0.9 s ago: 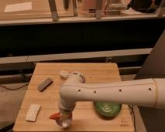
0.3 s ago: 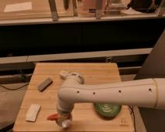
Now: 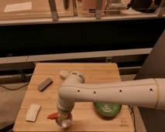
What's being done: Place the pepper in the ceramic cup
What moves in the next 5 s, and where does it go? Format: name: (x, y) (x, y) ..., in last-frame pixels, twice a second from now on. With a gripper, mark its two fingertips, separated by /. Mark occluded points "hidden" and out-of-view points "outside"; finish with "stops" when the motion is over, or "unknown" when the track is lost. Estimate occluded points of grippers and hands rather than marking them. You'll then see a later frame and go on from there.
red chili pepper: (59, 116) (60, 115) (61, 115) (60, 115) (60, 115) (60, 116) (59, 116) (59, 116) (63, 118) (64, 118) (64, 118)
robot's right gripper: (59, 115)/(59, 114) (60, 114)/(60, 113) (61, 114)/(61, 113) (61, 114)/(61, 112) (60, 114)/(60, 113) (60, 115)/(60, 114) (60, 119)/(59, 112) (61, 126)/(58, 106) stops

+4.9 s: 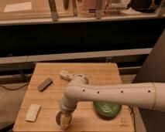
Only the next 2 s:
robot's right gripper: (61, 127)/(58, 105) (61, 128)/(58, 105) (61, 128)/(58, 105) (64, 127)/(60, 104) (67, 126)/(62, 104)

